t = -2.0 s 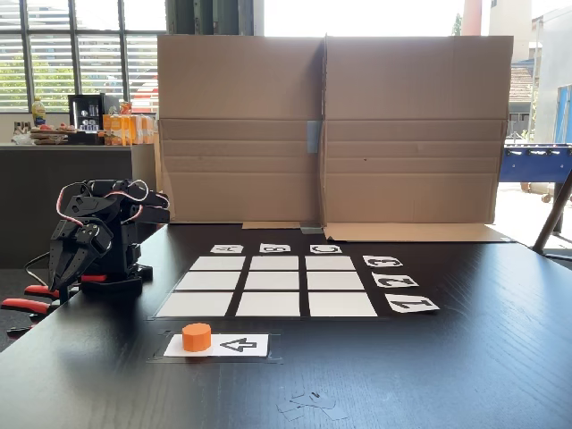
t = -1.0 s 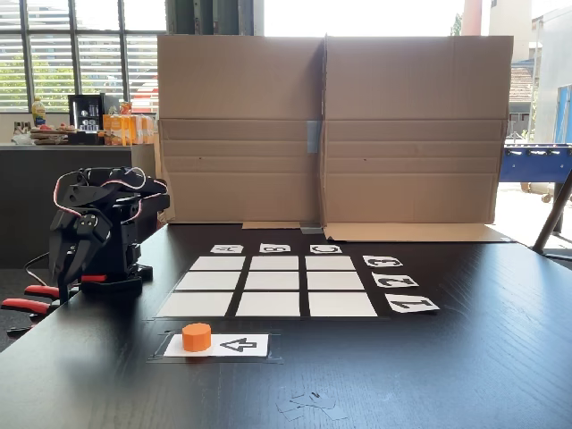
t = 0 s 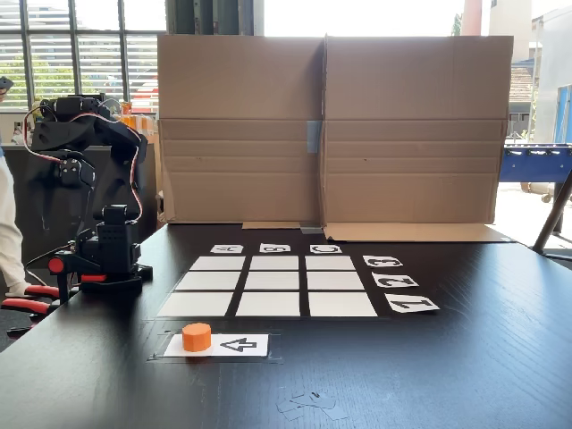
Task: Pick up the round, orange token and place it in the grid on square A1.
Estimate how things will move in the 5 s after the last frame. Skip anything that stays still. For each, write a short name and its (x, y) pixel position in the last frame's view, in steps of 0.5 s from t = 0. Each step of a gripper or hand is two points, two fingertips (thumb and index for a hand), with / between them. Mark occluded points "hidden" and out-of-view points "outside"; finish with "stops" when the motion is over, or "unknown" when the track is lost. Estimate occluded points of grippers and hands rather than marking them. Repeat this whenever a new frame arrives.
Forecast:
black robot gripper: (47, 236)/(78, 235) (85, 261)/(123, 257) (127, 279)/(172, 270) (150, 303)/(199, 294) (165, 317)/(215, 307) (172, 330)/(223, 318) (177, 343)/(227, 331) (179, 349)/(222, 341) (181, 350)/(217, 346) (183, 350)/(228, 343) (186, 350)/(235, 340)
passerby's hand: outside (47, 172)/(51, 176) (34, 170)/(38, 175) (18, 181)/(22, 188) outside outside outside outside outside outside outside

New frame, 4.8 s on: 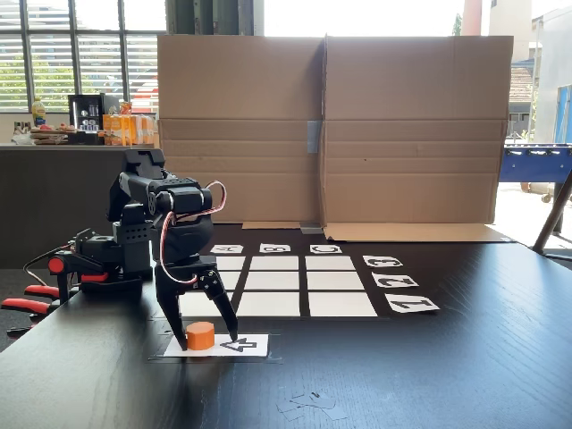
round orange token: (200, 336) (202, 336) (203, 335) (203, 325) (200, 300) (196, 275) (190, 258) (194, 276) (197, 291) (198, 297) (198, 297)
black robot gripper: (185, 350)/(235, 340) (186, 349)/(236, 340) (188, 348)/(236, 340) (188, 337)/(233, 330) (185, 312)/(224, 305) (182, 286)/(214, 280) (177, 269)/(207, 264) (182, 286)/(210, 281) (185, 300)/(211, 295) (185, 306)/(212, 300) (185, 305)/(218, 297)

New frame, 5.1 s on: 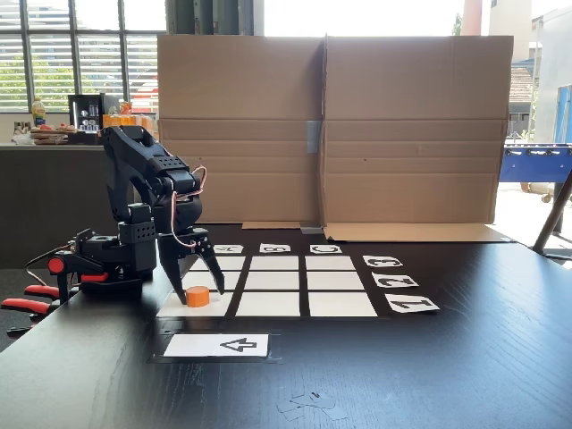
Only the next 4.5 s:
black robot gripper: (185, 305)/(222, 294) (176, 302)/(228, 281) (109, 275)/(172, 254) (69, 265)/(109, 259) (64, 279)/(82, 277) (63, 296)/(72, 293) (63, 302)/(71, 298) (62, 303)/(67, 299) stops

